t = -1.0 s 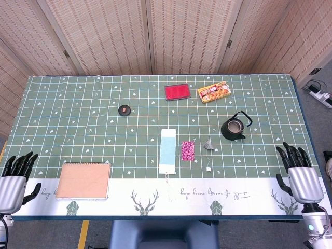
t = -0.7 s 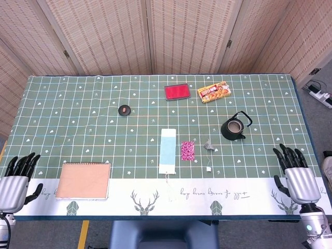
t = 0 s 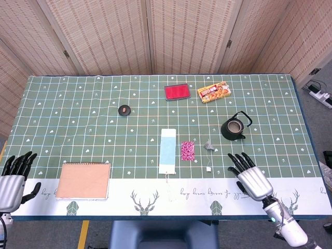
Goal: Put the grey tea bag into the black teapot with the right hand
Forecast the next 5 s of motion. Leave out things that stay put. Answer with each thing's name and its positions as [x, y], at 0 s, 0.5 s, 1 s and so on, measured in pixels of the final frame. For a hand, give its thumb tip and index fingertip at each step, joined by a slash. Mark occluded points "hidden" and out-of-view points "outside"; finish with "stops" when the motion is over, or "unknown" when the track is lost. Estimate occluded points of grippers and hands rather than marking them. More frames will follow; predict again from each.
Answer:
grey tea bag: [209, 146] [209, 146] [209, 146] [209, 146] [209, 146] [209, 146] [209, 146] hidden [203, 169] [227, 134] [231, 135]
right robot hand: [238, 183]/[229, 169] [219, 175]/[212, 163] [214, 175]/[206, 164] [212, 173]/[204, 163] [209, 170]/[204, 164] [209, 170]/[205, 165] [209, 170]/[206, 165] [209, 167]/[206, 161] [217, 150]/[215, 145] [234, 132]/[234, 126] [245, 121]/[244, 116]

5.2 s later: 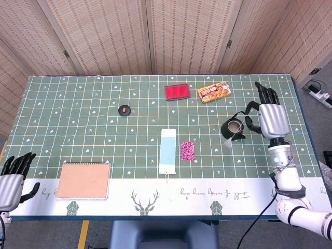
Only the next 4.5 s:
grey tea bag: [228, 143] [237, 131] [241, 120] [235, 126] stops
right robot hand: [247, 118]/[246, 113] [250, 115]/[249, 111] [251, 115]/[251, 111] [250, 117]/[250, 113] [243, 129]/[243, 124] [224, 152]/[222, 148] [219, 159]/[217, 155] [224, 159]/[218, 147] [241, 165]/[232, 140] [264, 173]/[259, 145]

